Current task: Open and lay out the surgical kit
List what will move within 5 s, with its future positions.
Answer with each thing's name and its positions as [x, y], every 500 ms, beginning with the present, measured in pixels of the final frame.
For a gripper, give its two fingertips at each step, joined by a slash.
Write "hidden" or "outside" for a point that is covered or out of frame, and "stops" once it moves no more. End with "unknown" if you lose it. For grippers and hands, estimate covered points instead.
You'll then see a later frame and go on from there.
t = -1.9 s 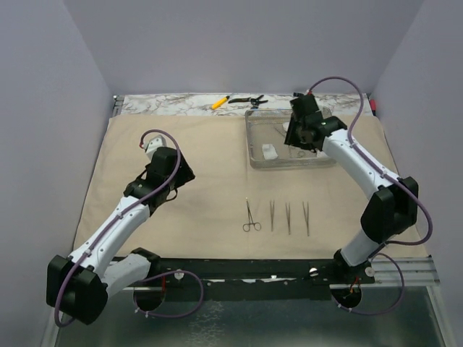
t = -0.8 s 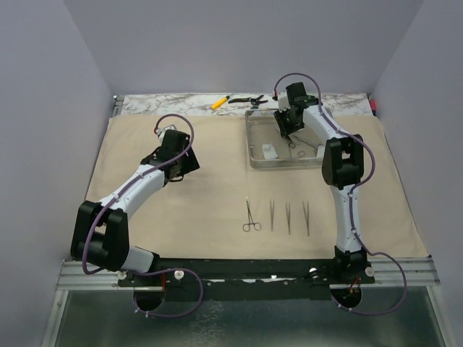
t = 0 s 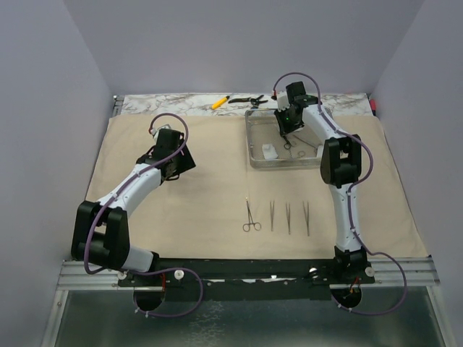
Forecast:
dark steel surgical scissors: [285, 138] [285, 138] [278, 143] [260, 155] [242, 168] [234, 180] [233, 192] [232, 203] [230, 215] stops
robot's left gripper: [176, 171]/[191, 164] [176, 170]/[192, 164] [176, 171]/[191, 164] [174, 169]/[190, 162] [170, 168]/[185, 161] [167, 178]/[183, 172] [167, 185]/[182, 178] [167, 185]/[182, 178] [168, 186]/[183, 180] [170, 177]/[186, 171] [172, 178]/[188, 171]
robot's right gripper: [281, 135]/[283, 134] [279, 135]/[283, 134] [281, 134]/[281, 134] [276, 118]/[276, 118] [247, 133]/[247, 133] [228, 194]/[228, 194] [229, 206]/[229, 206] [224, 208]/[234, 208] [247, 159]/[259, 161] [295, 138]/[305, 140] [299, 147]/[309, 149]

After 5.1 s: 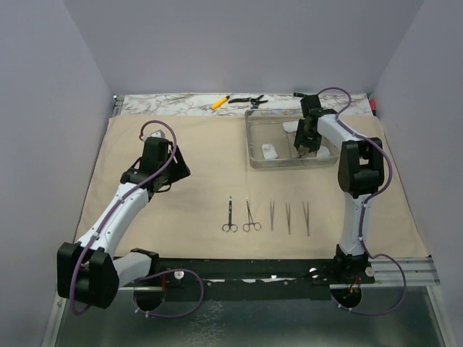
robot's right gripper: [299, 149]/[309, 151] [299, 149]/[307, 151] [300, 153]/[308, 154] [301, 152]/[305, 152] [303, 130]/[308, 132] [301, 150]/[310, 153] [305, 153]/[309, 155] [304, 149]/[305, 150] [302, 143]/[308, 146] [301, 154]/[307, 157] [302, 153]/[302, 153]

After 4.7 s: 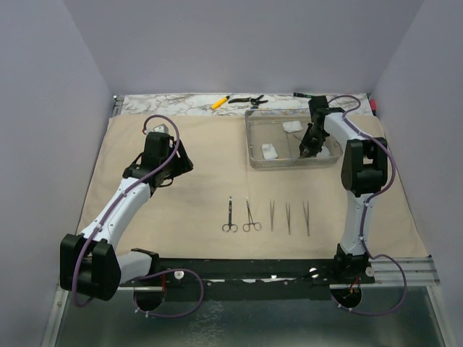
ring-handled steel forceps: [302, 155] [299, 152] [296, 148] [295, 150] [294, 152] [292, 150] [289, 142] [287, 134] [274, 133] [250, 140] [233, 137]
robot's left gripper: [175, 170]/[191, 164] [176, 169]/[191, 163] [176, 170]/[192, 164] [179, 158]/[195, 154] [181, 156]/[197, 151] [181, 156]/[197, 150] [181, 156]/[196, 150] [182, 155]/[198, 149] [191, 141]/[205, 135] [213, 128]/[224, 121] [219, 129]/[227, 123]
robot's right gripper: [301, 155]/[305, 157] [300, 152]/[300, 152] [296, 149]/[296, 149] [294, 140]/[300, 143] [287, 153]/[293, 155] [290, 156]/[293, 157] [291, 157]/[291, 157] [288, 145]/[288, 145] [279, 129]/[279, 129] [247, 140]/[247, 140] [234, 145]/[234, 145]

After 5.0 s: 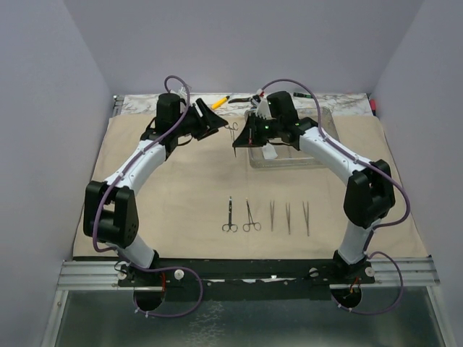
ring-handled steel forceps: [233, 137] [231, 138] [230, 139] [225, 111] [222, 96] [220, 97] [214, 96] [219, 98] [231, 112] [234, 132] [232, 143]
robot's left gripper: [219, 129]/[227, 122] [225, 130]/[227, 129] [226, 131]/[226, 131] [224, 93]/[224, 93] [218, 91]/[218, 91] [220, 99]/[220, 99] [218, 99]/[218, 99] [200, 95]/[214, 113] [195, 103]/[208, 105] [216, 127]/[224, 119] [230, 126]/[230, 126]
robot's right gripper: [235, 145]/[235, 145] [232, 149]/[232, 149] [230, 142]/[241, 144] [241, 102]/[250, 107] [239, 74]/[246, 86] [229, 90]/[232, 99] [226, 94]/[226, 94] [229, 95]/[229, 95] [247, 115]/[247, 115] [244, 134]/[244, 134] [242, 142]/[242, 142]

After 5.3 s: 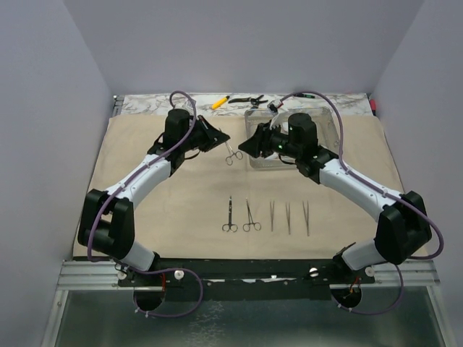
ring-handled steel forceps: [231, 150] [206, 199] [207, 215] stops
silver surgical scissors: hidden hidden hidden hidden hidden hidden hidden [307, 143] [306, 143] [306, 144] [297, 134]
robot's left gripper: [228, 137]/[228, 137] [209, 187]/[209, 187] [211, 205]/[211, 205] [207, 206]/[209, 206] [201, 199]/[210, 198] [203, 160]/[213, 160] [210, 161]/[220, 161] stops
robot's right gripper: [239, 146]/[245, 144] [251, 157]/[262, 157] [257, 162]/[268, 164] [257, 163]/[268, 166] [266, 153]/[277, 156] [295, 135]/[306, 134] [302, 145]/[310, 142] [302, 141]/[309, 138] [306, 141]/[310, 139] [303, 142]/[304, 142] [298, 123]/[298, 123]

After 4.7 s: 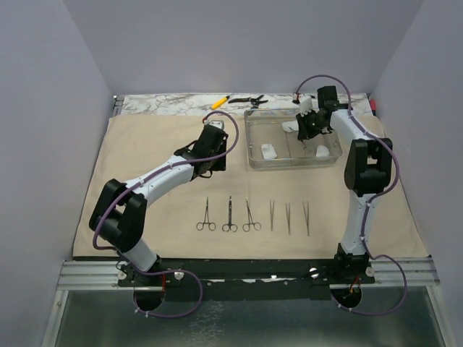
silver surgical scissors: [303, 141] [293, 129] [284, 117] [257, 140] [245, 148] [237, 152] [210, 176] [182, 210] [181, 214] stops
robot's left gripper: [213, 163]/[223, 164] [212, 160]/[222, 161] [220, 144]/[231, 144] [240, 110]/[252, 112] [251, 115]/[256, 116] [251, 121]/[251, 121] [209, 154]/[210, 154] [188, 194]/[188, 194] [183, 198]/[184, 198] [179, 195]/[187, 195] [177, 162]/[190, 161]
robot's right gripper: [300, 138]/[300, 137] [295, 126]/[295, 126] [284, 112]/[284, 112] [254, 134]/[253, 134] [249, 136]/[249, 136] [248, 136]/[244, 134] [252, 139]/[260, 139] [262, 151]/[273, 151] [264, 150]/[273, 150] [266, 150]/[276, 151] [277, 130]/[292, 130]

